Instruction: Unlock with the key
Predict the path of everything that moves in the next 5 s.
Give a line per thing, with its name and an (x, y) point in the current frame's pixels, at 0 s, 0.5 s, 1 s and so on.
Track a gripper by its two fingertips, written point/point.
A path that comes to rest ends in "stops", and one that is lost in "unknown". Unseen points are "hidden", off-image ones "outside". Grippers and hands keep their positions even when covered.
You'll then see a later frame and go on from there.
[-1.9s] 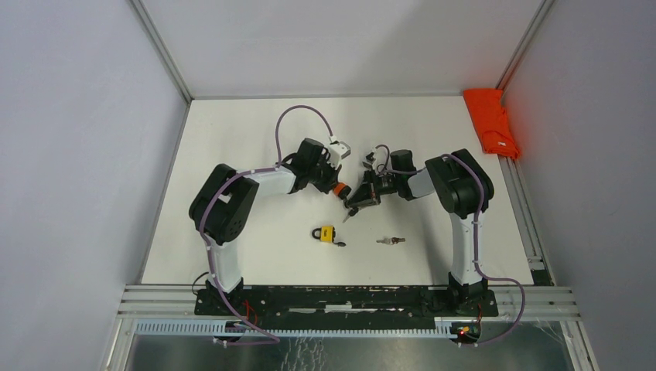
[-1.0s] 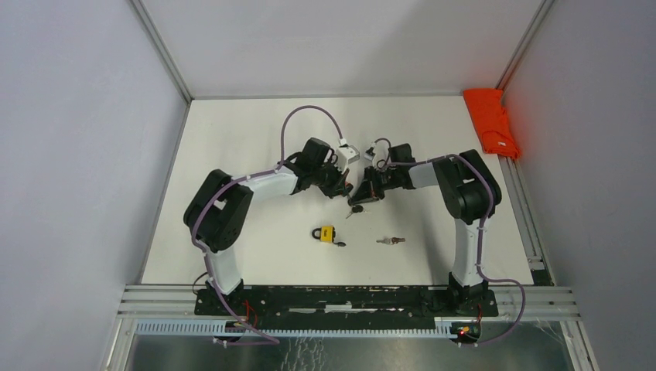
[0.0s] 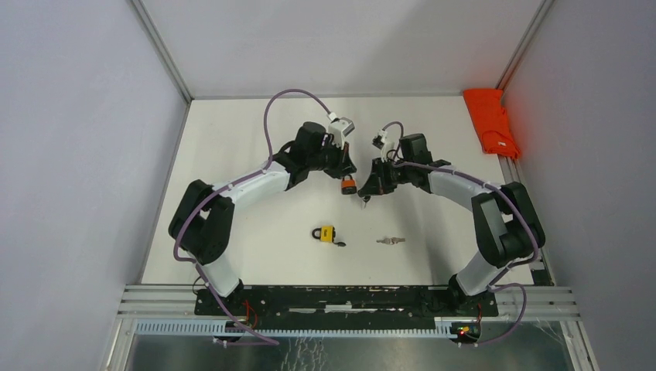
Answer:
black-headed keys: (364, 198) (366, 195) (368, 192) (370, 190) (373, 185) (375, 181) (376, 199) (375, 205) stops
robot's left gripper: (356, 170)/(356, 170) (365, 175)/(365, 175) (365, 176)/(365, 176) (368, 175)/(368, 175) (370, 174)/(370, 174) (360, 180)/(360, 180) (348, 173)/(348, 173) (341, 173)/(341, 173) (339, 175)/(342, 176) (340, 178)/(345, 179) (343, 179)/(343, 179)
robot's right gripper: (360, 193)/(360, 193) (359, 188)/(359, 188) (363, 185)/(363, 185) (367, 184)/(367, 184) (369, 183)/(369, 183) (372, 174)/(372, 174) (375, 194)/(375, 194) (374, 202)/(374, 202) stops

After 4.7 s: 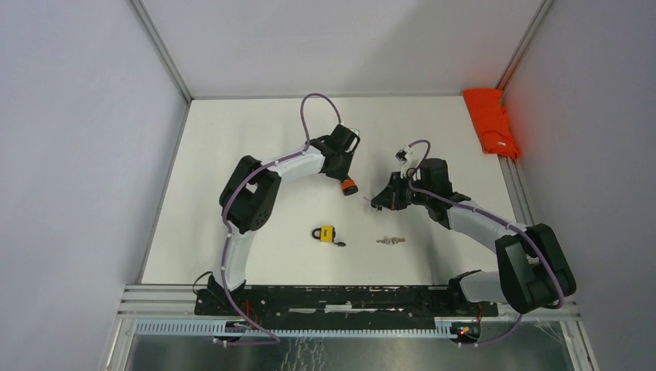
orange padlock: (348, 185) (343, 187) (338, 188) (333, 190) (324, 193) (323, 195) (322, 198) (323, 198) (326, 191) hidden (328, 178)
robot's left gripper: (342, 179)/(344, 179) (342, 179)/(342, 179) (331, 182)/(331, 182) (325, 182)/(325, 182) (316, 185)/(316, 185) (308, 190)/(312, 190) (311, 189)/(311, 189) (316, 207)/(316, 207) (323, 198)/(323, 198) (327, 188)/(327, 188) (327, 160)/(327, 160)
robot's right gripper: (373, 200)/(373, 200) (373, 202)/(373, 202) (368, 198)/(368, 198) (362, 202)/(362, 202) (361, 206)/(361, 206) (361, 203)/(361, 203) (361, 203)/(361, 203) (363, 202)/(363, 202) stops

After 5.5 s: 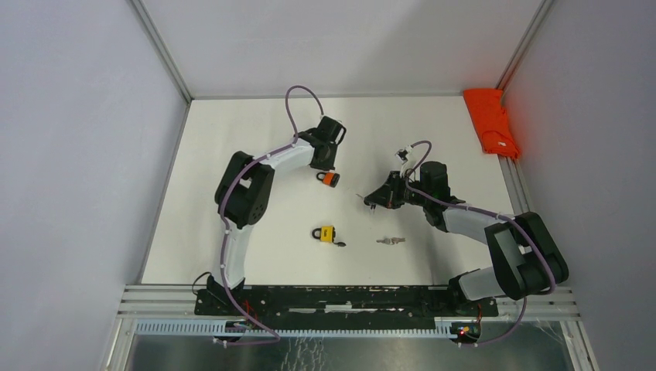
black-headed keys: (368, 203) (368, 203) (369, 200) (372, 192) (374, 188) (374, 187) (375, 187) (376, 187) (378, 188) (379, 194) (371, 215)
robot's left gripper: (325, 169)/(325, 169) (313, 185)/(313, 185) (321, 178)/(325, 179) (331, 171)/(336, 177) (327, 179)/(336, 189) (326, 179)/(335, 189) (330, 180)/(340, 190) (332, 179)/(340, 187) (329, 176)/(337, 186) (338, 179)/(345, 192) (325, 215)/(328, 231)
robot's right gripper: (367, 198)/(367, 198) (367, 198)/(367, 198) (368, 196)/(368, 196) (372, 184)/(372, 184) (373, 184)/(373, 184) (374, 183)/(374, 183) (374, 183)/(374, 183) (374, 182)/(374, 182) (380, 182)/(380, 182) (380, 189)/(380, 189) (370, 214)/(370, 214)

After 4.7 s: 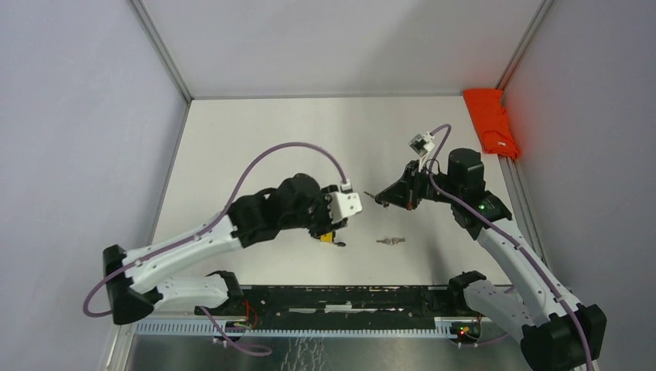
black-headed keys: (378, 200) (364, 228) (356, 234) (355, 234) stops
robot's left gripper: (334, 204)/(339, 220) (322, 222)/(324, 239) (322, 231)/(323, 247) (320, 232)/(320, 248) (319, 232)/(319, 249) (319, 232)/(319, 249) (318, 233)/(318, 249) stops
robot's right gripper: (378, 195)/(378, 195) (362, 224)/(362, 224) (347, 238)/(347, 238) (344, 239)/(344, 239) (343, 239)/(343, 239) (341, 235)/(341, 235) (339, 239)/(339, 239) stops

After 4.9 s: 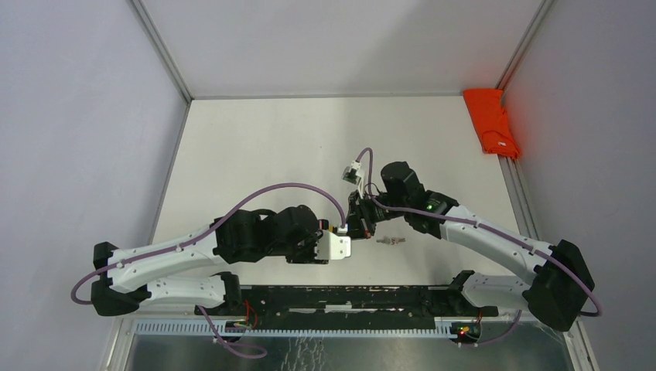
orange padlock: hidden hidden hidden hidden (297, 287) (288, 289) (288, 290) (289, 291) (290, 292) (305, 285) (350, 268)
black-headed keys: (350, 234) hidden hidden hidden hidden (353, 231) (376, 227) (379, 227) (380, 228) (379, 227) (380, 222)
robot's left gripper: (315, 235)/(315, 251) (313, 237)/(313, 253) (311, 237)/(311, 254) (316, 240)/(315, 255) (329, 242)/(329, 242) (328, 234)/(328, 235) (304, 262)/(309, 263) (297, 285)/(302, 285) (301, 293)/(306, 294) (306, 284)/(306, 284) (307, 232)/(307, 232)
robot's right gripper: (335, 239)/(335, 239) (332, 241)/(332, 241) (331, 244)/(331, 244) (329, 245)/(329, 245) (327, 236)/(327, 236) (354, 230)/(354, 230) (375, 223)/(375, 223) (377, 224)/(377, 224) (378, 224)/(378, 224) (377, 224)/(377, 224) (374, 220)/(374, 220)

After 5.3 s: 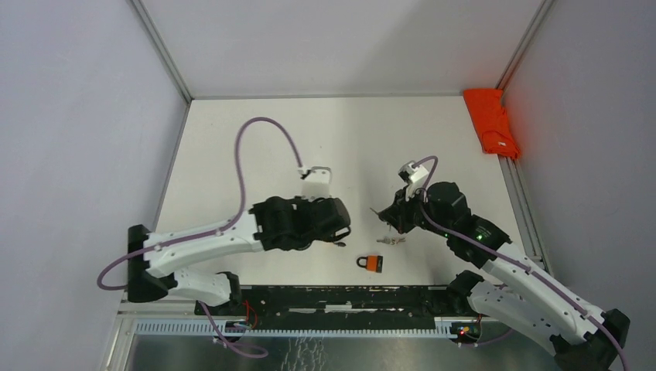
orange padlock: (370, 263) (370, 263) hidden hidden hidden (390, 232) (389, 232) (385, 232) (381, 229) (363, 204) (361, 200)
black-headed keys: (382, 217) (431, 182) (438, 188) (439, 189) (440, 188) (441, 187) (441, 187) (439, 186) (427, 189) (409, 196) (396, 211)
small silver keys: (391, 241) (391, 241) hidden hidden (407, 240) stops
robot's left gripper: (322, 221)/(322, 221) (350, 247)/(360, 257) (374, 264)/(384, 281) (377, 258)/(388, 274) (364, 203)/(382, 212) (373, 213)/(389, 223) (378, 218)/(393, 227) (384, 222)/(389, 224) (384, 220)/(384, 220) (357, 196)/(357, 196) (353, 191)/(353, 191)
robot's right gripper: (380, 213)/(380, 213) (431, 180)/(431, 180) (438, 187)/(438, 187) (439, 188)/(439, 188) (441, 187)/(441, 187) (441, 186)/(441, 186) (441, 185)/(441, 185) (440, 184)/(440, 184) (429, 187)/(429, 187) (413, 193)/(413, 193) (394, 213)/(394, 213)

